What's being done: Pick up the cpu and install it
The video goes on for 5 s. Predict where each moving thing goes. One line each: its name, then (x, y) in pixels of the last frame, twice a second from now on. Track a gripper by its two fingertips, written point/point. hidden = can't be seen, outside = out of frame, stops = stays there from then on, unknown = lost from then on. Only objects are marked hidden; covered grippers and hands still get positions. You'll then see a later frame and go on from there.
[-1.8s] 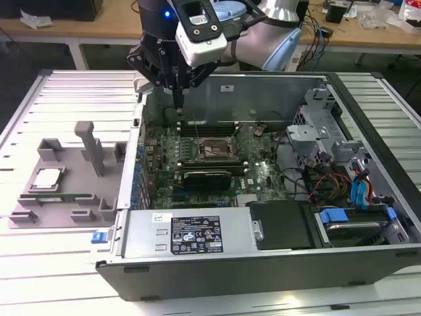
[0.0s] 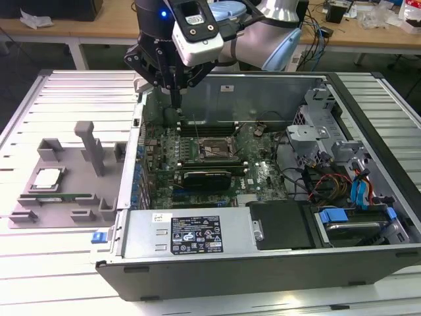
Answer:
gripper: (178, 108)/(178, 108) (177, 108)/(177, 108) (176, 108)/(175, 108) (175, 108)/(174, 108) (171, 108)/(171, 108) (168, 108)/(167, 108) (163, 108)/(163, 108) (160, 108)/(160, 108) (157, 108)/(157, 108) (154, 108)/(153, 108) (151, 108)/(151, 108)

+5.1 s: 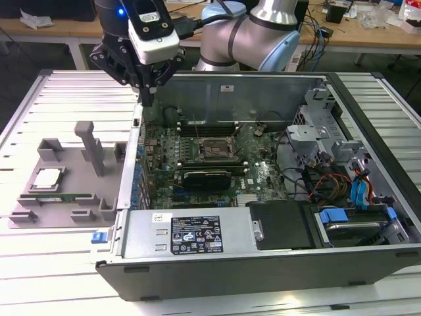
gripper: (151, 107)/(150, 107) (148, 107)/(148, 107) (144, 107)/(144, 107) (140, 107)/(140, 107) (137, 108)/(136, 108) (132, 108)/(132, 108) (129, 108)/(129, 108) (124, 109)/(123, 109) (118, 109)/(118, 109) (114, 110)/(114, 110) (110, 110)/(110, 110)

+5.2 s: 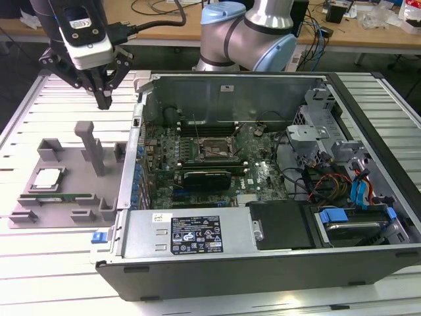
gripper: (109, 110)/(108, 110) (107, 111)/(106, 111) (105, 111)/(104, 111) (102, 112)/(102, 112) (97, 114)/(96, 114) (92, 115)/(92, 115) (87, 116)/(87, 116) (84, 116)/(84, 116) (81, 117)/(81, 117) (78, 117)/(78, 117) (74, 118)/(73, 118)

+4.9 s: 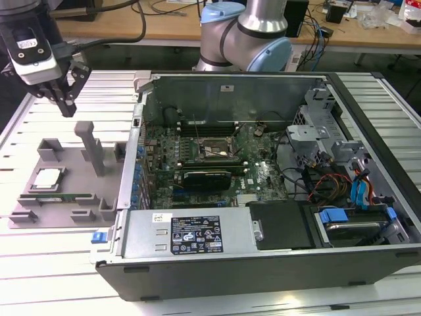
gripper: (74, 118)/(74, 118) (70, 119)/(70, 119) (66, 120)/(65, 120) (62, 121)/(62, 121) (57, 122)/(57, 122) (53, 124)/(52, 124) (51, 128)/(50, 128) (50, 132)/(49, 132) stops

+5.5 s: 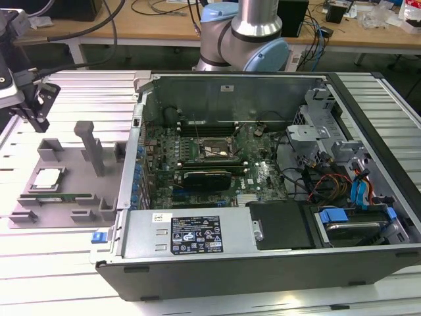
gripper: (48, 133)/(47, 133) (46, 134)/(46, 134) (46, 134)/(46, 134) (45, 136)/(45, 136) (44, 137)/(44, 137) (43, 138)/(43, 138) (43, 140)/(42, 140) (42, 142)/(42, 142) (40, 146)/(40, 146) (40, 148)/(39, 148) (39, 150)/(39, 150)

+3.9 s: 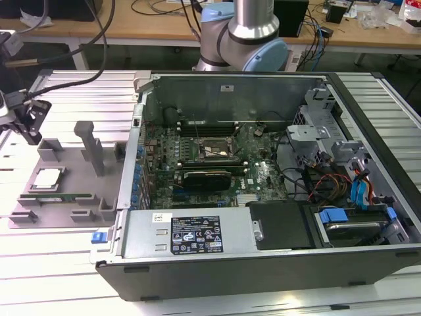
gripper: (40, 145)/(40, 145) (40, 148)/(40, 148) (39, 150)/(39, 150) (39, 151)/(38, 151) (38, 155)/(38, 155) (38, 161)/(38, 161) (40, 165)/(40, 165) (44, 170)/(43, 170) (47, 175)/(47, 175) (49, 179)/(49, 179) (50, 179)/(48, 179)

